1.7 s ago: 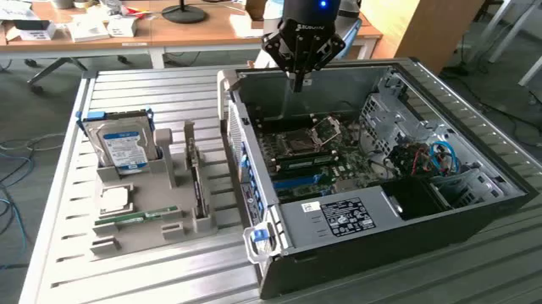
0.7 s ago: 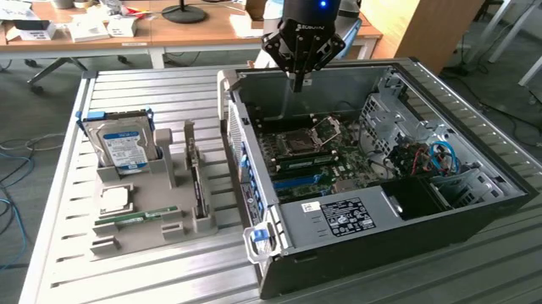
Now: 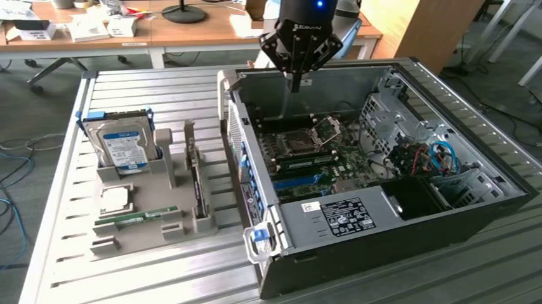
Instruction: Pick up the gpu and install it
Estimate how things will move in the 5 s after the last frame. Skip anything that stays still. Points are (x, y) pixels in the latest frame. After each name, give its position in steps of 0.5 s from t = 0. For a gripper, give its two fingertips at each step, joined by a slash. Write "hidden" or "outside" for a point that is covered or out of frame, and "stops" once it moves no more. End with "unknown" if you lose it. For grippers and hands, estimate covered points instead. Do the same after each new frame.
gripper: (293, 89)/(293, 89) (290, 90)/(290, 90) (286, 90)/(286, 90) (282, 90)/(282, 90) (279, 91)/(278, 91) (274, 91)/(274, 91) (269, 92)/(268, 92) (263, 92)/(263, 92) (259, 93)/(258, 93) (253, 93)/(253, 93) (247, 94)/(247, 94)

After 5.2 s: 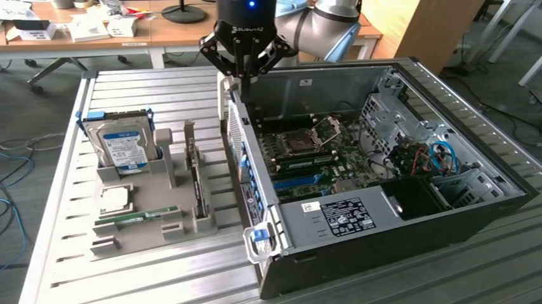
gripper: (245, 94)/(244, 94) (239, 95)/(238, 95) (233, 95)/(233, 95) (228, 96)/(227, 96) (223, 96)/(223, 96) (218, 97)/(218, 97) (214, 97)/(214, 97) (212, 97)/(212, 98) (212, 97)/(212, 98) (210, 98)/(210, 98) (206, 98)/(206, 98)

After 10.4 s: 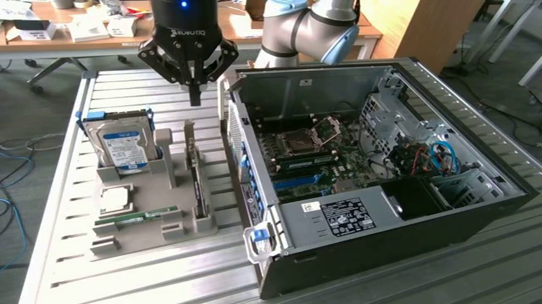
gripper: (197, 103)/(196, 103) (196, 106)/(195, 106) (194, 109)/(194, 109) (194, 112)/(194, 112) (194, 115)/(193, 115) (193, 118)/(193, 118) (193, 118)/(193, 118) (193, 118)/(193, 118) (193, 118)/(192, 118) (199, 118)/(186, 119) (202, 118)/(184, 119)

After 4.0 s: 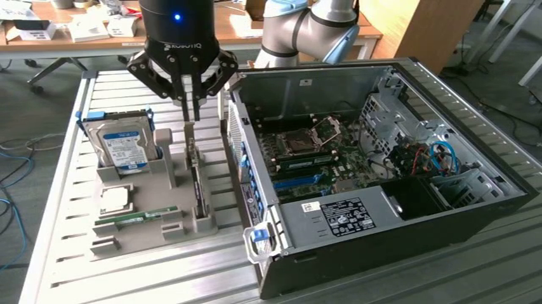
gripper: (193, 118)/(192, 118) (199, 118)/(186, 119) (202, 118)/(184, 119) (202, 122)/(184, 123) (203, 126)/(185, 127) (203, 130)/(186, 131) (203, 130)/(186, 131) (205, 130)/(183, 131) (209, 129)/(179, 131) stops

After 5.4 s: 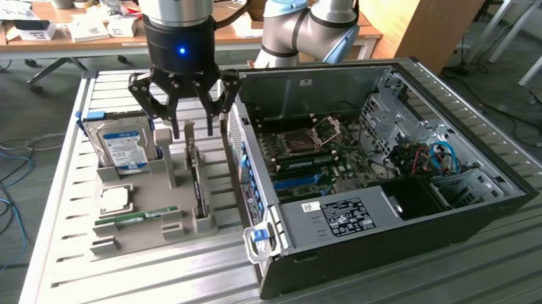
gripper: (209, 132)/(179, 135) (210, 136)/(180, 139) (210, 140)/(181, 143) (210, 144)/(182, 147) (211, 147)/(182, 150) (211, 150)/(183, 153) stops

